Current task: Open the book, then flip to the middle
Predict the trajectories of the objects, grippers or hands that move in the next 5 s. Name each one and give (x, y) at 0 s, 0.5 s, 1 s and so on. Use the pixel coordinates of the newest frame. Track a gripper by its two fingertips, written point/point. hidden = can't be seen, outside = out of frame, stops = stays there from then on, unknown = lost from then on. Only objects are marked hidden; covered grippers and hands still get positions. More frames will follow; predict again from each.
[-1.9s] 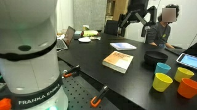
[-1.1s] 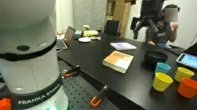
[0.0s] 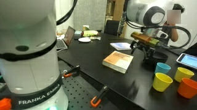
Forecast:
thick book with orange cover: (118, 62) (118, 62) (118, 62) (118, 62) (118, 62) (118, 62) (118, 61) (118, 60) (118, 60) (116, 59) (115, 57)
gripper: (143, 61)/(132, 54) (138, 66)/(128, 59) (135, 66)/(126, 59) (133, 66)/(125, 58) (131, 66)/(123, 58) (129, 64)/(121, 57) (130, 61)/(121, 54) (126, 53)/(117, 47) (122, 47)/(112, 41) (116, 42)/(106, 37) (109, 40)/(99, 36)

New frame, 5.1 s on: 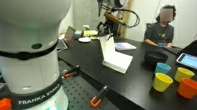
gripper: (108, 40)/(98, 36) (104, 41)/(96, 36) (115, 47)/(106, 40) (117, 50)/(108, 43) (118, 55)/(110, 47) (121, 65)/(113, 56) (122, 70)/(114, 61) (125, 73)/(117, 64) (129, 74)/(120, 66) (129, 72)/(120, 64) (126, 70)/(118, 62)

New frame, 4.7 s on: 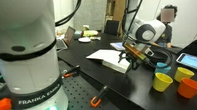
thick book with orange cover: (112, 60) (112, 60) (112, 60) (112, 60) (112, 60) (112, 60) (113, 59) (113, 58) (113, 58) (112, 57) (111, 56)
gripper: (128, 71)/(119, 63) (126, 70)/(118, 61) (126, 67)/(118, 59) (122, 65)/(115, 57) (121, 66)/(115, 58) (119, 64)/(116, 61) (118, 60)/(116, 58) (117, 58)/(115, 57) (115, 54)/(113, 54) (111, 49)/(109, 49) (104, 47)/(102, 47)

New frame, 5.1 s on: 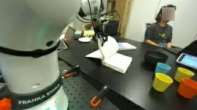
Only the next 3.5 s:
gripper: (103, 47)/(101, 47) (98, 49)/(94, 48) (98, 51)/(89, 49) (97, 52)/(88, 50) (92, 53)/(83, 49) (94, 53)/(85, 49) (98, 49)/(89, 46) (110, 46)/(100, 43)

